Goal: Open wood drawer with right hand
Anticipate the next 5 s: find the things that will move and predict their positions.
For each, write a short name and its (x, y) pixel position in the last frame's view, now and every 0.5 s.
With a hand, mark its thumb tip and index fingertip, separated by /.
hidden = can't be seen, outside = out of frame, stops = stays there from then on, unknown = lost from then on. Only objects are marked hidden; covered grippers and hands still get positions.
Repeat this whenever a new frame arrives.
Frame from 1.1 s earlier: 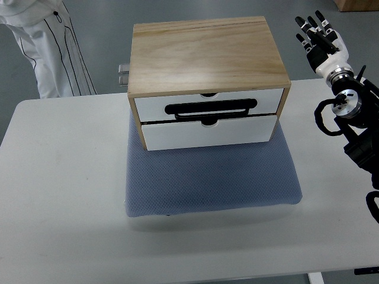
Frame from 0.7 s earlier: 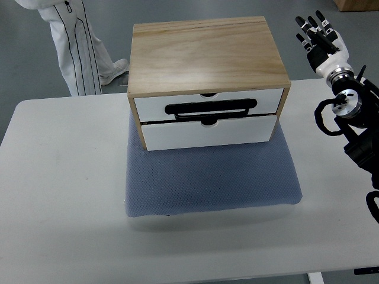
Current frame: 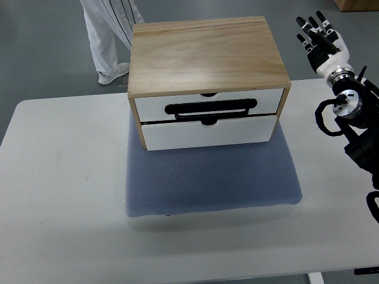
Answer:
black and white robot hand: (310, 32)/(318, 12) (323, 17)/(330, 2) (305, 25)/(296, 4) (279, 39)/(250, 9) (253, 53)/(205, 14) (244, 89)/(197, 55) (236, 119)/(190, 90) (232, 127)/(191, 97) (228, 136)/(191, 104) (226, 140)/(191, 108) (225, 142)/(192, 110)

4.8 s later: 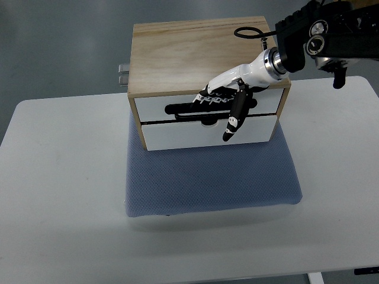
white-front wooden drawer with black handle: (208, 95) (208, 95) (208, 99) (209, 105) (209, 114) (208, 124) (208, 124) (210, 122) stops
black and white robot hand: (225, 140)/(191, 108) (226, 144)/(192, 112) (226, 150)/(190, 119) (226, 158)/(189, 129) (230, 170)/(190, 142) (234, 186)/(187, 158) (234, 186)/(186, 159) (223, 164)/(170, 133) (205, 115)/(152, 76) outside outside

